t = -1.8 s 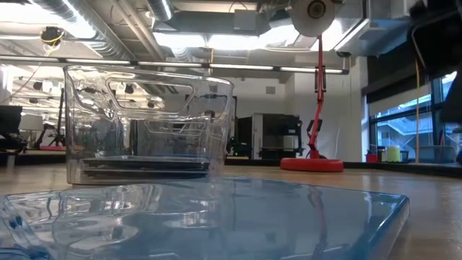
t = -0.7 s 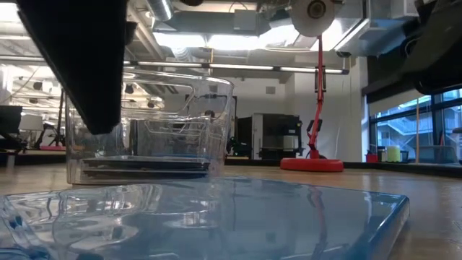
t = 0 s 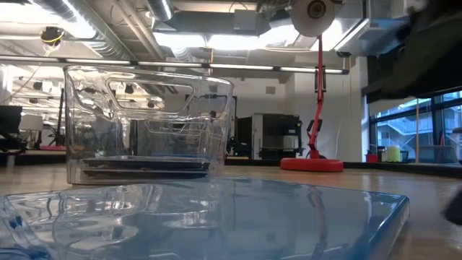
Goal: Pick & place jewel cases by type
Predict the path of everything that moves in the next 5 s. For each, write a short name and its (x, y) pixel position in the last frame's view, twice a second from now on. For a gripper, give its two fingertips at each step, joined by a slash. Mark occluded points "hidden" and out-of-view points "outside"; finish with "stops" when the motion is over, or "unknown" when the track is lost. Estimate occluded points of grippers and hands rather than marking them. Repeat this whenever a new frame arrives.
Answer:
translucent blue Blu-ray case: (206, 220) (206, 220) (195, 220) (189, 220) (188, 220) (186, 221) (184, 222) (159, 221) (127, 221) (130, 216) (186, 207)
clear plastic bin with handles: (148, 126) (148, 126) (148, 126) (152, 126) (159, 127) stops
robot's left gripper: outside outside outside (23, 16)/(22, 16) (52, 186)/(52, 186) (79, 188)/(79, 188) (113, 206)/(113, 205) outside outside outside (48, 252)/(47, 252)
robot's right gripper: (393, 97)/(459, 215) (365, 103)/(426, 210) (337, 107)/(395, 204) (332, 111)/(398, 209) (332, 107)/(401, 208) (341, 141)/(417, 231) (283, 144)/(349, 238) (294, 158)/(360, 249) (295, 159)/(361, 250) (289, 157)/(354, 247) (280, 165)/(342, 246)

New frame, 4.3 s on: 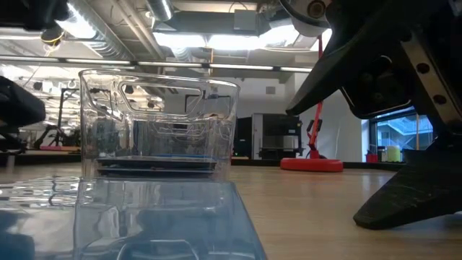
translucent blue Blu-ray case: (108, 220) (164, 211) (219, 201) (274, 191) (284, 186) (294, 180) (298, 177) (302, 162) (334, 89) hidden hidden
robot's left gripper: outside outside (98, 255)/(98, 255) (92, 256)/(91, 256) (116, 235)/(113, 234) (54, 253)/outside (25, 71)/outside outside outside outside outside
robot's right gripper: (295, 157)/(360, 249) (286, 164)/(348, 248) (258, 129)/(311, 219) (272, 137)/(302, 197) (285, 152)/(302, 187) (305, 161)/(313, 180) (298, 131)/(298, 132) (302, 136)/(302, 137) (359, 112)/(359, 112) outside outside

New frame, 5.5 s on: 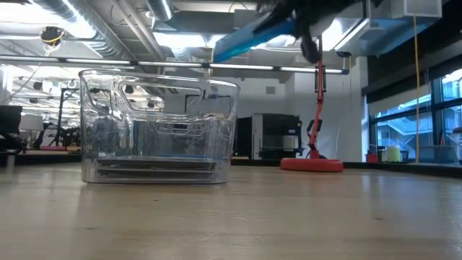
translucent blue Blu-ray case: (256, 35) (222, 69) (197, 97) (189, 128) (188, 135) (188, 131) (191, 128) (188, 153) stops
robot's right gripper: (253, 33)/(253, 33) (226, 68)/(226, 68) (194, 96)/(194, 96) (187, 120)/(187, 120) (185, 121)/(188, 125) (184, 119)/(191, 127) (191, 112)/(198, 120) (210, 106)/(217, 112) (215, 104)/(222, 109) (196, 64)/(202, 74) (200, 42)/(205, 54)

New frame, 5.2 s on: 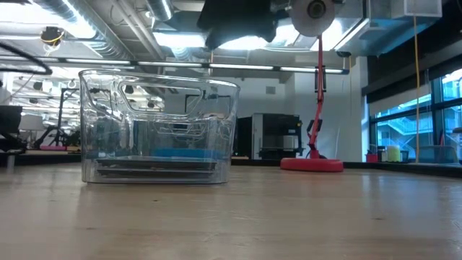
robot's right gripper: (203, 31)/(209, 46) outside outside/(158, 23) outside outside outside outside outside outside outside outside

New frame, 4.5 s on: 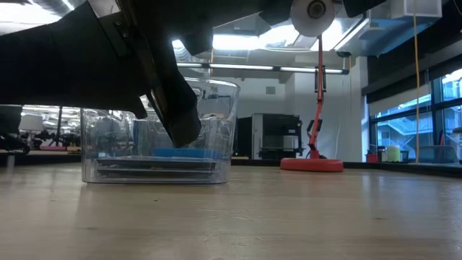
clear plastic bin with handles: (159, 127) (159, 127) (159, 127) (159, 127) (159, 127) (159, 127) (160, 127) (169, 127) (180, 128) stops
clear CD jewel case with black spine: hidden hidden hidden hidden hidden (12, 208) (39, 209) (72, 205) (78, 204) stops
robot's left gripper: outside outside outside outside outside outside outside outside outside outside (18, 71)/outside
robot's right gripper: outside outside outside outside (174, 141)/(200, 150) (213, 123)/(233, 131) (283, 143)/(291, 138) (307, 148)/(309, 139) (305, 152)/(310, 145) (190, 97)/(223, 124) (188, 92)/(224, 123)

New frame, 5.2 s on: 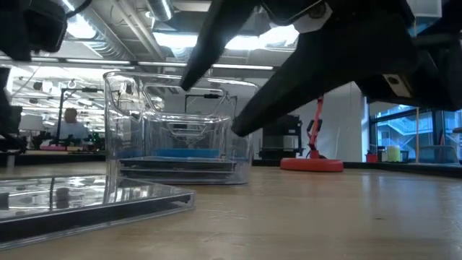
clear CD jewel case with black spine: (78, 204) (78, 204) (78, 204) (78, 204) (84, 215) (77, 204) (73, 195) (70, 191) (76, 206) stops
robot's left gripper: (8, 110)/(24, 57) outside/(18, 72) outside outside outside outside outside outside outside outside/(4, 95) outside
robot's right gripper: (191, 87)/(233, 122) (110, 142)/(164, 185) (112, 183)/(161, 218) (106, 199)/(155, 229) (109, 211)/(157, 237) (111, 215)/(158, 239) (112, 218)/(160, 240) (130, 230)/(175, 246) (134, 233)/(178, 247) (127, 227)/(171, 243) (127, 225)/(168, 237)

